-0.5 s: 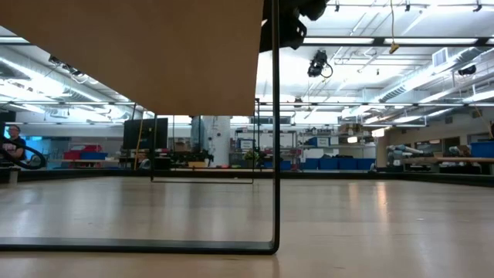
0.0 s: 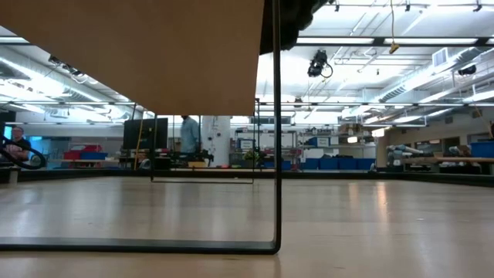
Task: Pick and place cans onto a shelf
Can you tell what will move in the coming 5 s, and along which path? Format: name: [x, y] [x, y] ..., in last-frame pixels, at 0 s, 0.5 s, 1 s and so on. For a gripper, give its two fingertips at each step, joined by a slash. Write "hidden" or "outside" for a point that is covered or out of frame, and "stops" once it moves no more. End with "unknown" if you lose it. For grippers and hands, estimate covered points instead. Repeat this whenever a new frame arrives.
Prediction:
robot's right gripper: [231, 38]/[238, 58] [236, 37]/[241, 57] outside/[257, 25] outside/[297, 8] outside/[336, 6] outside/[362, 14] [385, 7]/[375, 35] [383, 39]/[373, 64] [386, 68]/[377, 91] stops

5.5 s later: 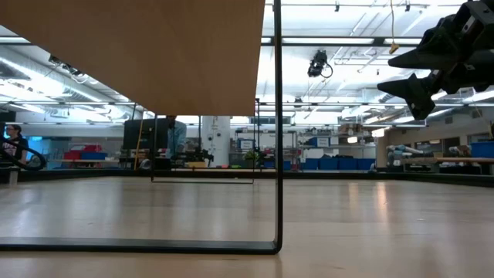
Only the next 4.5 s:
robot's left gripper: [127, 8]/outside [123, 69]/[111, 57] [123, 81]/[110, 69] stops

